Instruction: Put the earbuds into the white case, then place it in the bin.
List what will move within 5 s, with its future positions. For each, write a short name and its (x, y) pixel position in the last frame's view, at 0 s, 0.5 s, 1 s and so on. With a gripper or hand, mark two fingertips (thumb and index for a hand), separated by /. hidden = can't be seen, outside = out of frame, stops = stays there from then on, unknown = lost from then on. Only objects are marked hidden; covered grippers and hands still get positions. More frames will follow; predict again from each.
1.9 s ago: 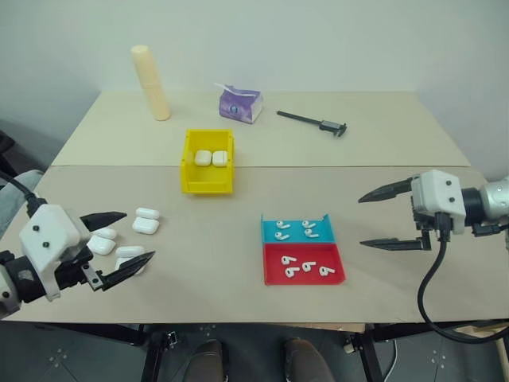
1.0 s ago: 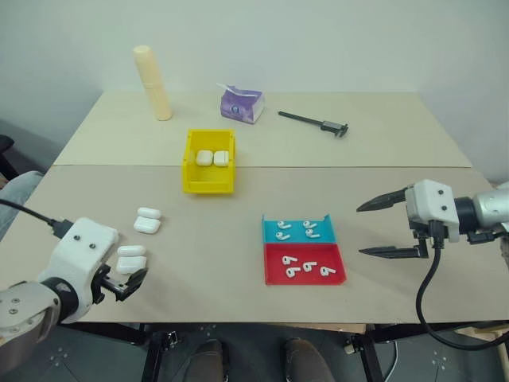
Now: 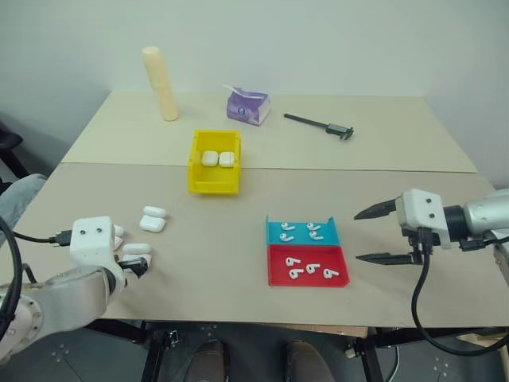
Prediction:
white earbud case: (133, 259) (133, 259) (133, 259) (133, 259) (133, 259) (159, 218) (201, 208) (225, 230) (225, 241) (226, 245) (228, 248)
left gripper: (110, 255)/(146, 263) (113, 255)/(151, 259) (115, 256)/(154, 259) (116, 259)/(155, 262) (119, 261)/(151, 263) (144, 220)/(176, 227) (188, 207)/(217, 221) (214, 224)/(241, 246) (215, 231)/(241, 256) (217, 235)/(242, 260) (218, 237)/(243, 263)
right gripper: (354, 218)/(355, 257) (355, 217)/(357, 257) (356, 218)/(356, 256) (356, 221)/(356, 259) (357, 221)/(356, 259) (357, 204)/(356, 245) (342, 209)/(349, 251) (325, 231)/(337, 272) (321, 245)/(331, 277) (320, 253)/(329, 278) (321, 258)/(328, 278)

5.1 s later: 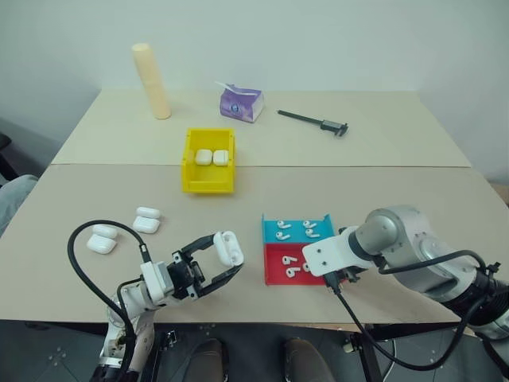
white earbud case: (228, 249) (228, 250) (228, 250) (231, 243) (239, 226) (244, 215) (247, 216) (248, 217) (241, 227) (225, 251) (224, 259)
white earbud: hidden hidden hidden hidden hidden (262, 182) (253, 194) (251, 202) (244, 217) (227, 242) (226, 249)
left gripper: (219, 238)/(243, 263) (219, 239)/(243, 265) (219, 240)/(242, 266) (222, 233)/(246, 260) (229, 217)/(256, 247) (234, 207)/(262, 240) (236, 208)/(265, 241) (237, 209)/(265, 242) (231, 219)/(257, 250) (217, 242)/(238, 270) (217, 248)/(237, 276)
right gripper: (321, 259)/(328, 278) (322, 262)/(327, 277) (322, 265)/(326, 276) (310, 249)/(312, 259) (281, 208)/(282, 223) (255, 174)/(256, 194) (247, 186)/(247, 204) (249, 193)/(250, 215) (265, 197)/(268, 224) (293, 197)/(297, 217) (301, 208)/(307, 225)
human hand: outside outside (4, 177)/(8, 182) (4, 177)/(8, 182) (4, 177)/(8, 182) (4, 177)/(8, 182) (4, 177)/(8, 182) (8, 173)/(13, 179) (13, 168)/(19, 176) stops

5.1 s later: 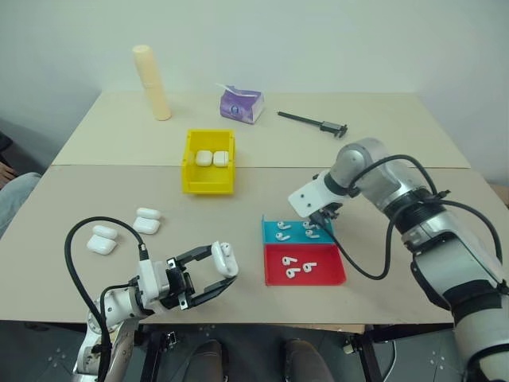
white earbud case: (224, 259) (225, 257) (226, 258) (227, 260) (227, 261) (228, 253) (257, 207) (271, 194) (275, 193) stops
white earbud: (227, 250) (227, 247) (228, 249) (229, 250) (228, 251) (229, 243) (261, 196) (275, 183) (278, 182) stops
white earbud: (309, 225) hidden hidden hidden hidden hidden (367, 82) (342, 125) (296, 174) (285, 190) (286, 200)
left gripper: (218, 248)/(237, 276) (218, 246)/(237, 274) (219, 247)/(238, 275) (220, 248)/(238, 277) (220, 250)/(238, 278) (222, 242)/(239, 270) (249, 198)/(273, 230) (262, 186)/(288, 219) (266, 186)/(293, 219) stops
right gripper: (301, 211)/(308, 227) (302, 217)/(308, 232) (303, 219)/(307, 231) (304, 221)/(307, 230) (304, 221)/(307, 229) (301, 206)/(304, 216) (363, 95)/(358, 106) (348, 117)/(344, 128) (299, 165)/(298, 177) (286, 180)/(286, 193) (290, 179)/(291, 197)

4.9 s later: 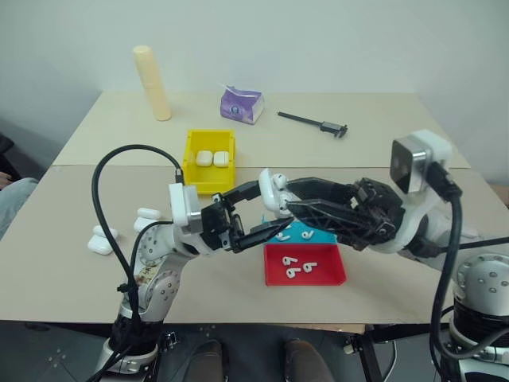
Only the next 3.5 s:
white earbud case: (275, 193) (286, 194) (324, 197) (308, 192) (225, 91) (209, 154) (209, 175) (209, 176)
left gripper: (267, 186)/(294, 218) (278, 186)/(300, 214) (312, 182)/(335, 213) (297, 177)/(320, 208) (211, 95)/(240, 100) (196, 153)/(220, 155) (201, 146)/(231, 161) (172, 202)/(190, 234)
right gripper: (285, 185)/(286, 205) (309, 155)/(308, 163) (281, 184)/(279, 189) (297, 166)/(296, 171) (321, 165)/(320, 168) (308, 193)/(307, 195) (329, 210)/(329, 212) (374, 221)/(374, 224)

